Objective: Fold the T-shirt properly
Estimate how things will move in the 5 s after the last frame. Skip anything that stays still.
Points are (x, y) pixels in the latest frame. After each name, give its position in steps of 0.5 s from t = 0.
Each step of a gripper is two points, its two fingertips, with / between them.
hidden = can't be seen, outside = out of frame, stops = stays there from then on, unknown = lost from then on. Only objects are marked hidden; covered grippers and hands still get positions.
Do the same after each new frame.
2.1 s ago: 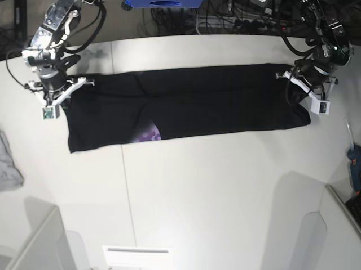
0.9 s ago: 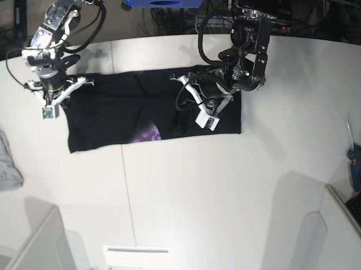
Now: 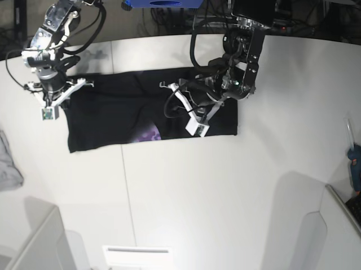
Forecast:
black T-shirt with sun print: (149, 107) (149, 107) (149, 107) (149, 107) (149, 107) (149, 107) (149, 107) (136, 109) (127, 115) (125, 120) (123, 124)
robot's left gripper: (170, 107)/(168, 106) (171, 108)/(169, 108) (178, 111)/(159, 105) (211, 114)/(210, 114) (275, 99)/(275, 99) (253, 93)/(253, 93) (228, 102)/(228, 102) (205, 108)/(205, 108) (191, 116)/(191, 116) (180, 121)/(180, 121) (163, 130)/(163, 130)
robot's right gripper: (65, 111)/(65, 111) (65, 111)/(65, 111) (65, 111)/(65, 111) (62, 114)/(51, 113) (78, 130)/(59, 127) (82, 125)/(65, 121) (84, 120)/(74, 118) (72, 119)/(71, 119) (72, 136)/(70, 136) (84, 142)/(83, 142) (83, 147)/(82, 147)

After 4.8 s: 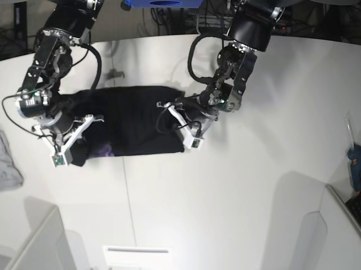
black T-shirt with sun print: (122, 123) (124, 126) (133, 126) (139, 127) stops
robot's left gripper: (167, 125)/(167, 125) (162, 133)/(161, 133) (166, 127)/(166, 127) (172, 123)/(171, 123) (186, 108)/(185, 108) (188, 100)/(188, 100) (190, 96)/(190, 95) (196, 83)/(195, 83) (208, 75)/(208, 75) (229, 73)/(229, 73) (229, 74)/(229, 74)
robot's right gripper: (84, 144)/(82, 144) (96, 150)/(94, 150) (126, 150)/(125, 150) (142, 141)/(140, 142) (144, 144)/(142, 144) (148, 143)/(146, 143) (158, 140)/(156, 141) (159, 140)/(157, 140) (165, 140)/(151, 142) (167, 142)/(153, 144) (193, 135)/(180, 140)

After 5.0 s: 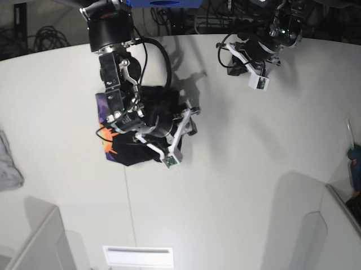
black T-shirt with sun print: (141, 125) (144, 124) (145, 124) (145, 124) (145, 124) (146, 123) (154, 118) (162, 114) (163, 106) (163, 92) (174, 95)
robot's left gripper: (229, 74)/(229, 74) (228, 78)/(227, 78) (214, 121)/(209, 121) (199, 131)/(178, 135) (180, 125)/(160, 130) (176, 124)/(164, 127) (171, 125)/(169, 125) (184, 122)/(181, 123) (181, 122)/(179, 120) (172, 111)/(170, 108) (178, 119)/(178, 115)
robot's right gripper: (193, 135)/(180, 140) (136, 171)/(135, 171) (120, 142)/(119, 142) (95, 128)/(94, 128) (82, 121)/(82, 121) (81, 119)/(81, 119) (81, 118)/(81, 118) (65, 109)/(65, 109) (68, 95)/(68, 95) (73, 82)/(73, 82) (87, 79)/(87, 79)

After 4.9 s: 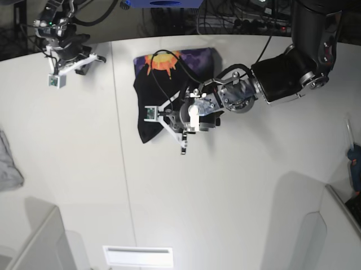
black T-shirt with sun print: (174, 92) (170, 107) (165, 114) (162, 117) (161, 119) (162, 121) (162, 121) (170, 124) stops
robot's left gripper: (178, 120)/(178, 116) (173, 129)/(173, 125) (165, 134)/(165, 130) (164, 134)/(164, 130) (164, 133)/(164, 129) (165, 157)/(164, 133) (166, 162)/(164, 137) (173, 169)/(172, 144) (158, 178)/(157, 151) (179, 195)/(175, 183) (250, 144)/(250, 143)
robot's right gripper: (81, 77)/(81, 77) (93, 84)/(93, 84) (93, 83)/(93, 83) (93, 83)/(93, 83) (93, 84)/(93, 84) (93, 84)/(93, 84) (93, 84)/(93, 84) (93, 84)/(93, 84) (93, 84)/(93, 84) (88, 87)/(88, 87) (91, 104)/(91, 104)

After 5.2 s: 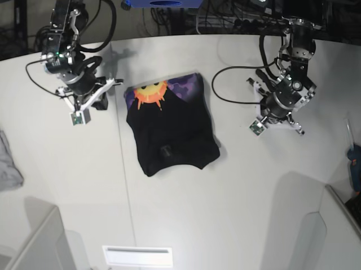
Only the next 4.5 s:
black T-shirt with sun print: (171, 124) (171, 124) (171, 124) (169, 124) (164, 125) stops
robot's left gripper: (260, 121)/(260, 121) (229, 114)/(229, 114) (212, 127)/(212, 127) (205, 135)/(205, 135) (194, 139)/(194, 139) (218, 155)/(218, 155) (224, 137)/(224, 137) (231, 65)/(231, 65) (238, 6)/(238, 6) outside
robot's right gripper: (103, 112)/(103, 112) (123, 112)/(123, 112) (125, 102)/(125, 102) (125, 99)/(125, 99) (124, 99)/(124, 99) (91, 107)/(91, 107) (75, 101)/(75, 101) (71, 61)/(71, 61) (87, 7)/(87, 7) outside

